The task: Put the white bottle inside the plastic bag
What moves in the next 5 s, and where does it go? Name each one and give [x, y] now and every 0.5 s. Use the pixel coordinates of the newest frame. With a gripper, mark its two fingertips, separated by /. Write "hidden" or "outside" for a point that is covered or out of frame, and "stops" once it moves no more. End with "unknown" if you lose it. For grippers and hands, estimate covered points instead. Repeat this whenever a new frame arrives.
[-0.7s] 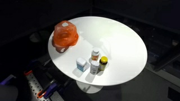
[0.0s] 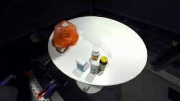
white bottle with orange label: [95, 54] [95, 54] [95, 54] [95, 54] [95, 54] [95, 54] [95, 54] [95, 54] [94, 51] [92, 46] [85, 34]
gripper: outside [84, 11]/[74, 6] [94, 24]/[84, 19] [97, 24]/[86, 19] [97, 31]/[88, 26] [97, 43]/[89, 37] [98, 51]/[91, 44] [97, 54]/[90, 47] [97, 52]/[94, 49] [94, 45]/[90, 42] [88, 32]/[84, 30]

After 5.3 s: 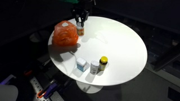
white bottle with orange label: [80, 29] [73, 26] [68, 26] [68, 28] [71, 29] [73, 31] [76, 32] [79, 33] stops
orange plastic bag: [65, 36] [65, 36] [65, 36] [66, 36] [67, 34] [69, 33] [72, 34] [74, 34] stops
gripper: [83, 27]/[79, 25] [74, 23]/[70, 22] [69, 22]/[65, 22] [70, 25]/[66, 24] [74, 27]/[69, 26] [76, 27]/[72, 27] [78, 29]/[74, 29] [83, 31]/[77, 30] [85, 28]/[75, 25] [80, 23]/[71, 19] [77, 16]/[69, 11]

